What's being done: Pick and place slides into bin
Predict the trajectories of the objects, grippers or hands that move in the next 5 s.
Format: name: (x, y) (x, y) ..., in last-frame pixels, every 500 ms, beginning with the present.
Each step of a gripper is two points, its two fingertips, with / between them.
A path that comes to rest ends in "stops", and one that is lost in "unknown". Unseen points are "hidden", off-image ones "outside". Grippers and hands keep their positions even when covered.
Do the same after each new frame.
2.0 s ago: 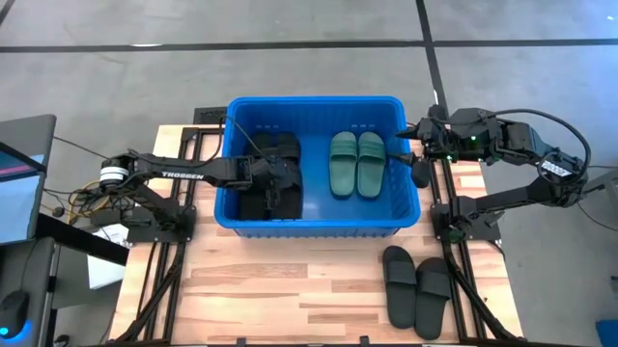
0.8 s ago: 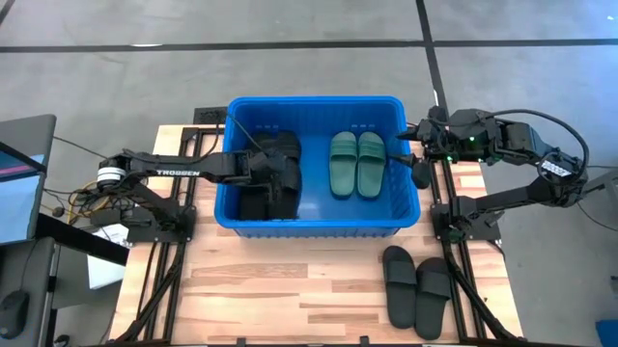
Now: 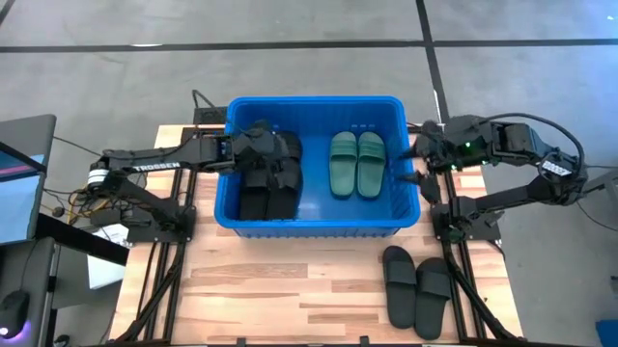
black slide sandal: (432, 298) (432, 298) (432, 298) (432, 298) (432, 298) (432, 298) (432, 298) (429, 306) (427, 315) (422, 324) (401, 325)
black slide sandal: (400, 286) (400, 286) (400, 286) (400, 286) (400, 286) (400, 286) (400, 286) (395, 289) (391, 292) stops
robot's left gripper: (288, 149)/(291, 158) (292, 152)/(294, 163) (296, 165)/(297, 175) (295, 176)/(298, 187) (292, 180)/(294, 191) (291, 179)/(292, 191) (291, 178)/(292, 189) (291, 177)/(292, 188) (291, 177)/(292, 188) (291, 173)/(292, 185) (290, 165)/(292, 176)
robot's right gripper: (395, 178)/(395, 160) (402, 224)/(398, 209) (423, 288)/(423, 270) (437, 296)/(440, 277) (433, 298)/(438, 282) (431, 301)/(437, 285) (431, 287)/(437, 277) (434, 283)/(434, 283) (434, 297)/(434, 297) (420, 309)/(420, 309) (407, 314)/(407, 314)

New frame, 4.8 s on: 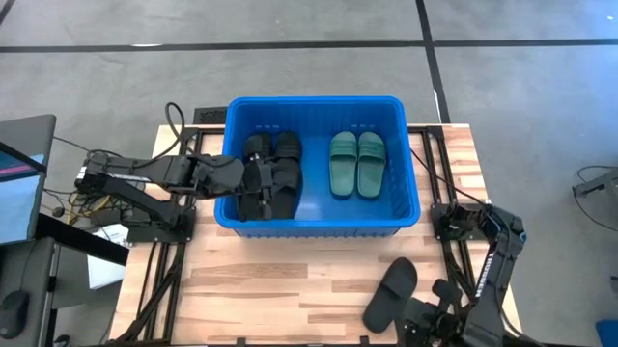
black slide sandal: (417, 330) (378, 319) (354, 262) (358, 202) (360, 169) (355, 165) (350, 174) (348, 186) (346, 186) stops
robot's left gripper: (290, 169)/(292, 180) (290, 159)/(291, 170) (280, 155)/(281, 166) (254, 144)/(256, 156) (246, 134)/(250, 145) (246, 123)/(251, 134) stops
robot's right gripper: (419, 315)/(419, 315) (382, 300)/(382, 300) (358, 240)/(358, 240) (356, 172)/(356, 172) (369, 146)/(369, 146) (358, 143)/(358, 143) (346, 160)/(346, 160) (346, 174)/(346, 174) (345, 171)/(345, 171) (343, 176)/(344, 173) (339, 183)/(340, 177)

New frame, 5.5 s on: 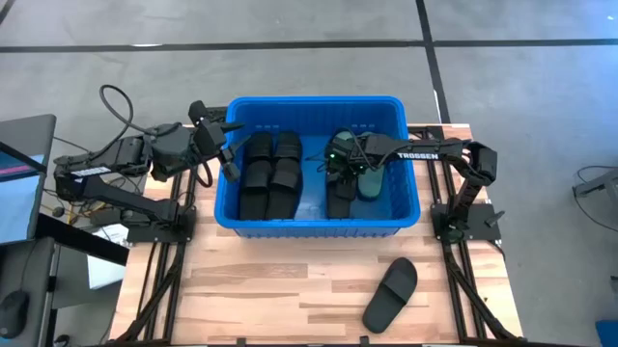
robot's left gripper: (245, 124)/(251, 134) (245, 124)/(251, 134) (245, 124)/(251, 134) (246, 124)/(251, 135) (248, 128)/(253, 138) (251, 132)/(255, 143) (252, 135)/(256, 146) stops
robot's right gripper: (340, 183)/(342, 171) (342, 186)/(344, 173) (350, 185)/(351, 172) (360, 187)/(363, 173) (384, 226)/(386, 213) (395, 278)/(401, 265) (383, 305)/(392, 293) (391, 302)/(401, 289) (395, 298)/(405, 286) (395, 290)/(405, 280) (398, 285)/(399, 285)

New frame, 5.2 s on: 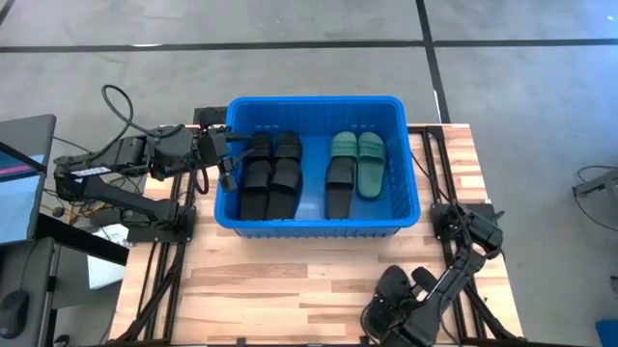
black slide sandal: (387, 302) (377, 303) (369, 294) (372, 238) (389, 185) (392, 164) (384, 164) (376, 169) (379, 183) (378, 188) (377, 188)
robot's left gripper: (251, 137)/(255, 148) (251, 137)/(255, 148) (252, 136)/(256, 148) (252, 137)/(256, 148) (251, 134)/(255, 145) (250, 127)/(255, 137) (261, 131)/(265, 141) stops
robot's right gripper: (399, 286)/(399, 286) (390, 302)/(390, 302) (374, 270)/(374, 270) (375, 213)/(375, 213) (396, 162)/(396, 162) (391, 146)/(391, 146) (380, 150)/(380, 150) (377, 153)/(377, 153) (379, 167)/(379, 167) stops

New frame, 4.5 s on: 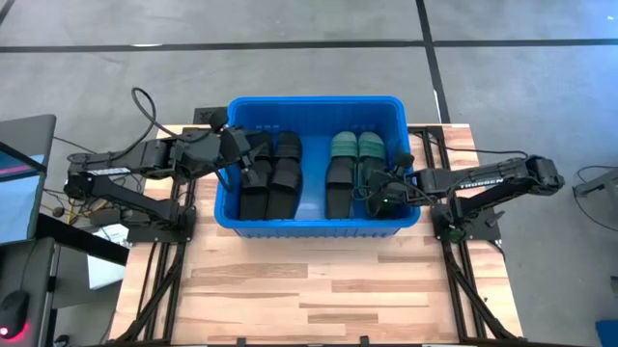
robot's right gripper: (377, 176)/(377, 176) (377, 171)/(377, 171) (376, 172)/(376, 172) (375, 174)/(375, 174) (375, 179)/(375, 179) (376, 174)/(376, 174) (379, 173)/(379, 171) (375, 179)/(377, 173) (380, 184)/(384, 171) (386, 178)/(390, 166) (383, 190)/(388, 175)

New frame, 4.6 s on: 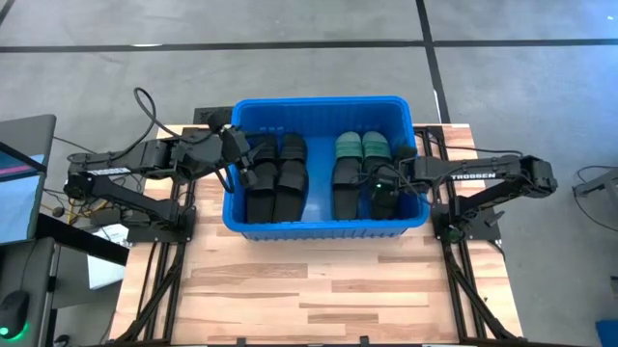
robot's left gripper: (259, 133)/(264, 143) (259, 133)/(264, 143) (262, 132)/(267, 142) (235, 93)/(245, 101) (229, 97)/(237, 107) (219, 111)/(225, 122) (220, 135)/(222, 145) (216, 146)/(218, 156) (221, 167)/(220, 178) (221, 168)/(221, 178) (214, 165)/(213, 175)
robot's right gripper: (385, 179)/(390, 167) (381, 190)/(386, 175) (383, 179)/(389, 163) (376, 156)/(384, 139) (401, 137)/(409, 119) (403, 163)/(403, 143) (418, 166)/(417, 147) stops

